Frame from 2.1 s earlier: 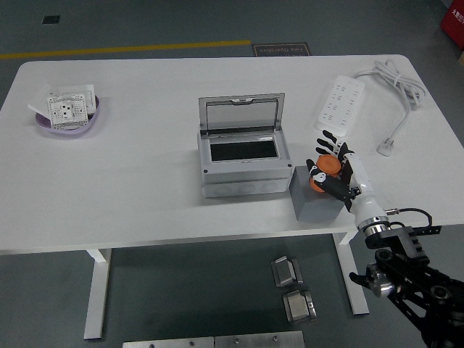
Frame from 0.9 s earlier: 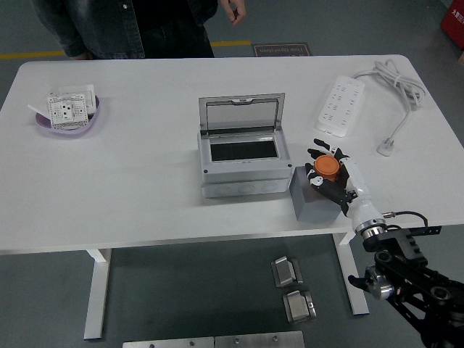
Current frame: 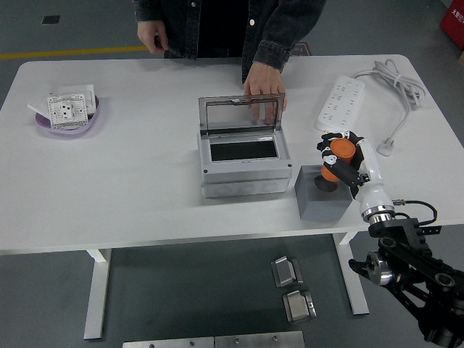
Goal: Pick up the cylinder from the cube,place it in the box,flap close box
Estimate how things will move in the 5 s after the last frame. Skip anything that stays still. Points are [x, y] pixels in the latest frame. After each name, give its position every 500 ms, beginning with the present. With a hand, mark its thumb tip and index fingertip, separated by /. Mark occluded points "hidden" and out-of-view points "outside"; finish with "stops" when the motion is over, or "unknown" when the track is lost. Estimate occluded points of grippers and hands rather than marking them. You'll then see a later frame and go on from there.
orange cylinder: [338, 161] [329, 120] [281, 112] [252, 126] [251, 135] [253, 136] [254, 135] [258, 139] [266, 148] stops
white and black robot hand: [325, 150]/[322, 137] [311, 115]/[307, 100] [257, 114]/[252, 102] [228, 130]/[221, 120] [227, 142]/[221, 134] [228, 142]/[221, 129] [230, 139]/[219, 115] [231, 140]/[220, 112] [227, 143]/[220, 112] [220, 139]/[218, 99] [211, 106]/[213, 61]
human hand on the left: [166, 49]/[157, 54] [221, 96]/[223, 109] [223, 94]/[223, 116] [229, 72]/[225, 95] [233, 47]/[230, 65] outside outside outside [181, 68]/[175, 73] [181, 70]/[177, 77] [242, 131]/[220, 152]
human hand on the right: [246, 98]/[255, 120] [252, 91]/[257, 123] [248, 88]/[256, 120] [247, 84]/[255, 115] [248, 83]/[255, 115] [247, 84]/[254, 116] [248, 85]/[255, 117] stops

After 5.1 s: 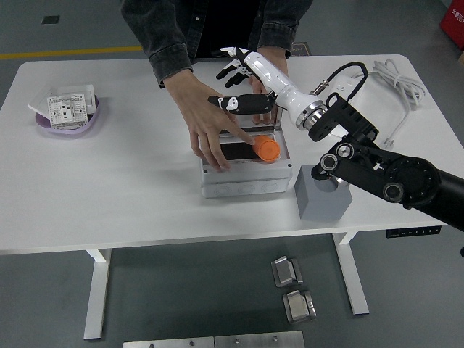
orange cylinder: [265, 149] [237, 159] hidden hidden hidden hidden hidden hidden hidden hidden hidden
transparent hinged box lid: [241, 114] [241, 114] [241, 114] [241, 114] [240, 117] [238, 122] [239, 129] [241, 142] [242, 148] stops
white and black robot hand: [209, 99]/[212, 53] [227, 81]/[236, 44] [225, 81]/[236, 54] [233, 83]/[244, 66] [236, 94]/[246, 78] [231, 111]/[240, 92] [231, 129]/[238, 107] [229, 143]/[236, 119] [264, 138]/[273, 112] [354, 96]/[361, 75] [442, 48]/[445, 34]
human hand on the left: [254, 143]/[228, 167] [146, 123]/[152, 136] [183, 67]/[181, 76] [182, 69]/[179, 76] [181, 70]/[178, 76] [181, 70]/[178, 76] [181, 70]/[178, 76] [180, 66]/[177, 71] [134, 50]/[129, 54] outside outside
human hand on the right: [251, 83]/[257, 122] [250, 84]/[257, 122] [250, 84]/[257, 122] [249, 85]/[257, 122] [248, 85]/[255, 122] [245, 84]/[249, 120] [244, 82]/[241, 120] [244, 82]/[240, 121] [234, 88]/[239, 106] outside outside

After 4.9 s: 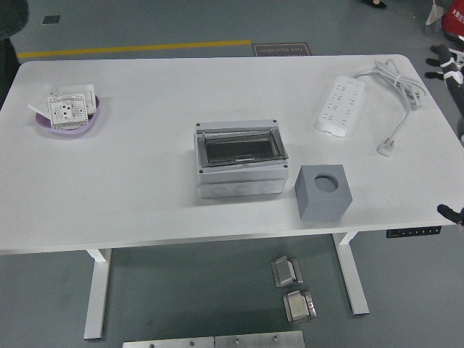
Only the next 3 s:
white and black robot hand: [442, 48]/[445, 34] outside outside outside outside outside [399, 67]/[410, 58]

